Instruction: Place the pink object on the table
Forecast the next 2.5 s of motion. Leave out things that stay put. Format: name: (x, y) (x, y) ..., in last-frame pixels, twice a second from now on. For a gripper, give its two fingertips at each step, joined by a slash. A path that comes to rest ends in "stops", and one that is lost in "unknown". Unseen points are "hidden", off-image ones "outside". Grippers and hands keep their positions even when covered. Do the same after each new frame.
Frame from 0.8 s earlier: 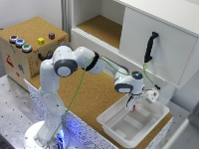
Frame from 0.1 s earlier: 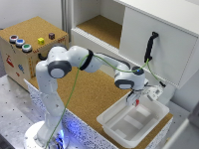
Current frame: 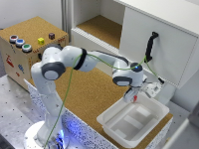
pinkish-red block: (135, 99) (122, 88) (112, 84) (104, 82) (96, 81) (91, 83)
gripper: (137, 95)/(134, 98) (124, 84)/(121, 86) (115, 81)/(111, 82) (107, 78)/(103, 78) (101, 77)/(97, 77) (94, 80)/(90, 80)

